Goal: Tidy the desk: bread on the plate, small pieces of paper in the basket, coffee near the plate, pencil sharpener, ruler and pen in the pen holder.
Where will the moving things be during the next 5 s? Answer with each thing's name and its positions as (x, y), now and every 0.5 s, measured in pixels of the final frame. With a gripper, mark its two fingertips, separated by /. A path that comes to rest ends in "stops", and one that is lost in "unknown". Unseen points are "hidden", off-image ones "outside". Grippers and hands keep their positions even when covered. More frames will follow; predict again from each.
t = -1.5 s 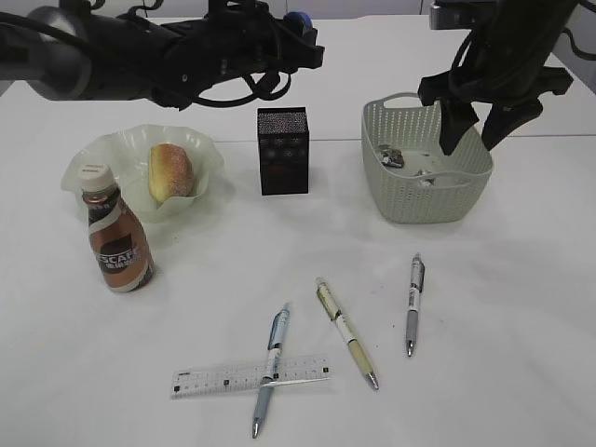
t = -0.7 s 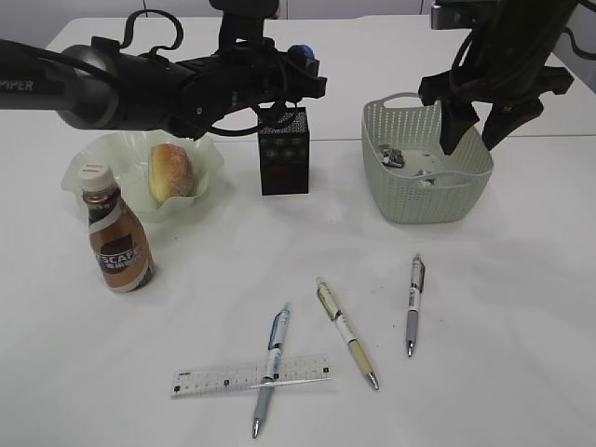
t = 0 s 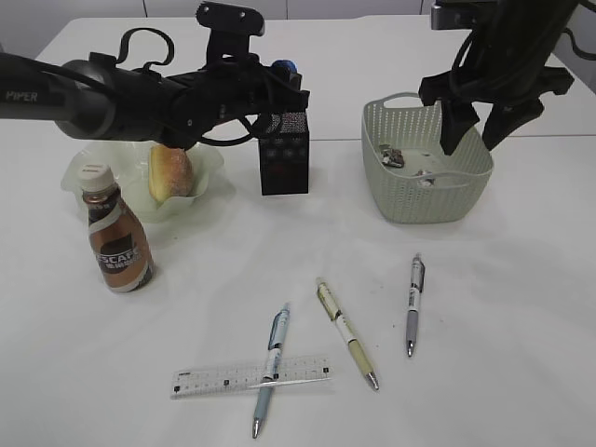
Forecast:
blue pencil sharpener: (283, 73) (284, 79) (284, 86) (284, 88) (284, 88) hidden hidden hidden hidden hidden hidden
robot's left gripper: (278, 80)/(299, 84) (279, 94)/(299, 98) (279, 94)/(299, 98) (279, 94)/(299, 98) (279, 94)/(300, 99) (272, 93)/(302, 97) (270, 99)/(301, 103) (255, 62)/(289, 65) (217, 53)/(254, 56) (175, 65)/(216, 68) (154, 142)/(191, 153)
robot's right gripper: (450, 149)/(484, 145) (450, 149)/(484, 145) (450, 149)/(484, 145) (450, 149)/(484, 145) (450, 149)/(484, 145) (450, 149)/(484, 145) (450, 149)/(484, 145) (450, 149)/(484, 145) (445, 150)/(480, 146) (435, 122)/(471, 122) (432, 97)/(469, 102)

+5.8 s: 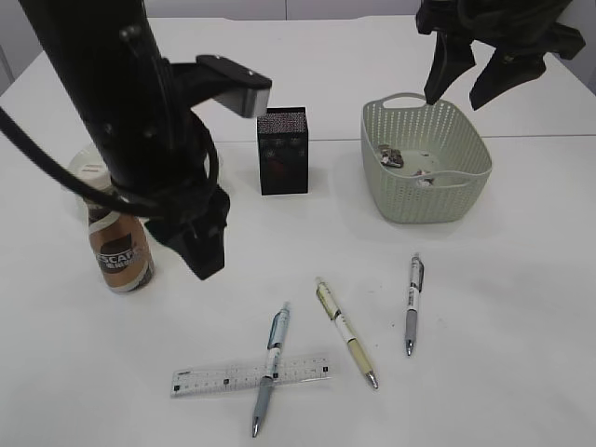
robot's left gripper: (186, 243)/(212, 271) (179, 322)/(190, 361) (181, 322)/(191, 361) (201, 303)/(210, 348) (208, 318)/(216, 365) (210, 319)/(218, 366) (214, 315)/(222, 363) (231, 321)/(237, 371) (245, 332)/(248, 381) (244, 350)/(246, 398) (247, 348)/(248, 395)

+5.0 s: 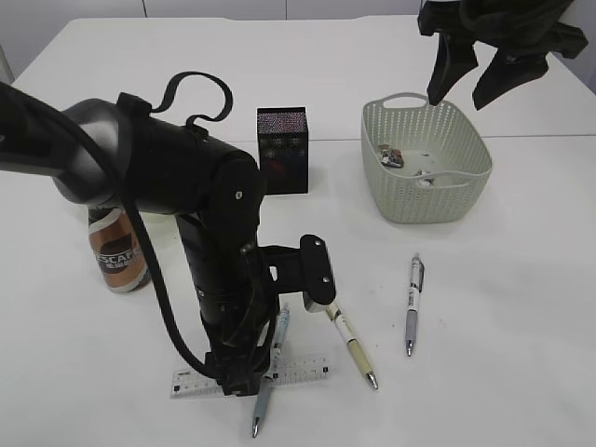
clear plastic ruler: (250, 376) (250, 376) (250, 376) (250, 376) (252, 374) (254, 371) (256, 368) (260, 365) (260, 362) (254, 364) (267, 338)
robot's left gripper: (247, 348)/(248, 395) (246, 351)/(248, 398) (246, 351)/(247, 398) (246, 353)/(247, 400) (244, 359)/(245, 406) (245, 368)/(245, 394) (244, 368)/(245, 394) (254, 359)/(256, 382) (248, 362)/(250, 386) (240, 367)/(244, 390) (254, 341)/(260, 362)

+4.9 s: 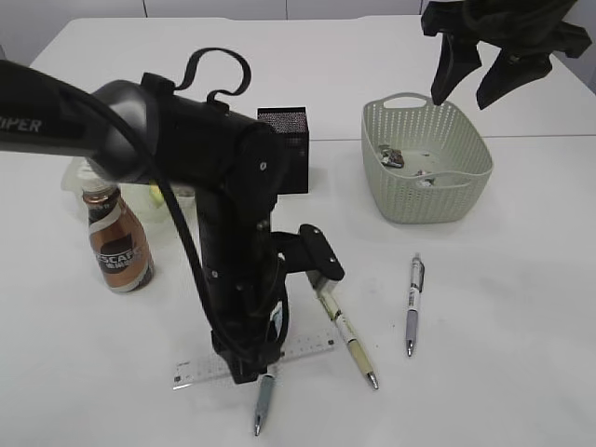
clear plastic ruler: (254, 358) (307, 274) (313, 224) (295, 148) (286, 102) hidden (299, 14) (288, 57) (286, 83) (286, 95) (288, 102)
robot's left gripper: (238, 363)/(243, 385) (293, 276)/(303, 294) (298, 230)/(313, 246) (274, 187)/(290, 200) (278, 75)/(297, 84) outside (296, 23)/(314, 27) (280, 55)/(297, 59) (281, 92)/(298, 95) (281, 100)/(298, 103) (281, 100)/(298, 103)
robot's right gripper: (436, 99)/(473, 103) (436, 99)/(473, 103) (436, 99)/(473, 103) (436, 99)/(473, 103) (440, 99)/(477, 102) (453, 100)/(492, 100) (465, 100)/(503, 98) stops

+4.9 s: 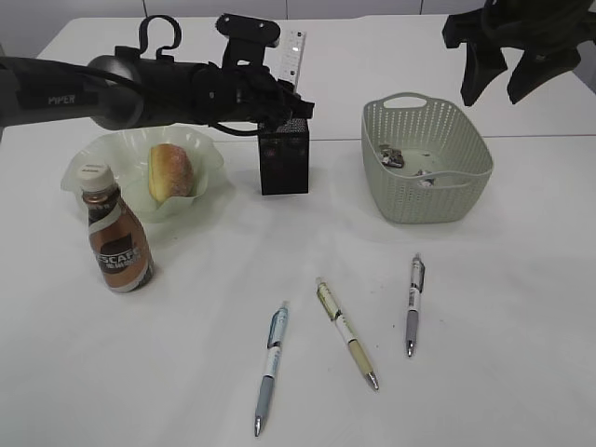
clear plastic ruler: (286, 96) (293, 120) (298, 134) stops
robot's left gripper: (281, 100)/(298, 103) (278, 99)/(301, 104) (278, 103)/(301, 109) (275, 78)/(299, 83) (272, 57)/(296, 62) (257, 28)/(284, 34) (209, 7)/(240, 11) outside outside outside outside
robot's right gripper: (467, 99)/(506, 97) (467, 99)/(506, 97) (467, 99)/(506, 97) (467, 100)/(506, 97) (467, 100)/(506, 98) (463, 100)/(502, 99) (458, 87)/(498, 90) (484, 105)/(528, 110) (458, 203)/(504, 207) (419, 228)/(461, 232) (395, 263)/(434, 271)

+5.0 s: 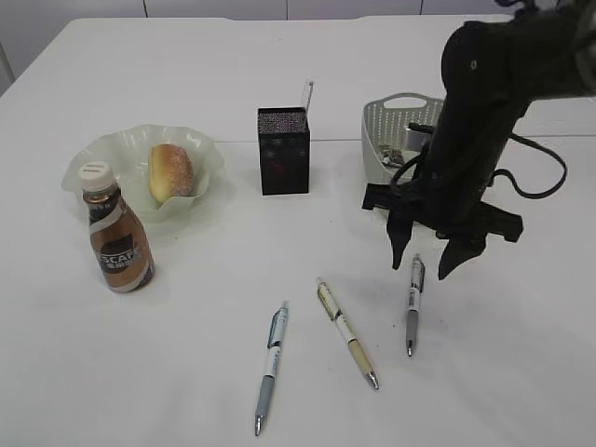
robot's right gripper: (394, 265)/(433, 274) (388, 288)/(425, 296) (388, 295)/(424, 303) (390, 295)/(422, 301) (393, 295)/(424, 301) (395, 297)/(425, 302) (395, 295)/(424, 301) (395, 295)/(424, 301) (396, 296)/(426, 301) (398, 305)/(428, 310) (402, 308)/(422, 311)

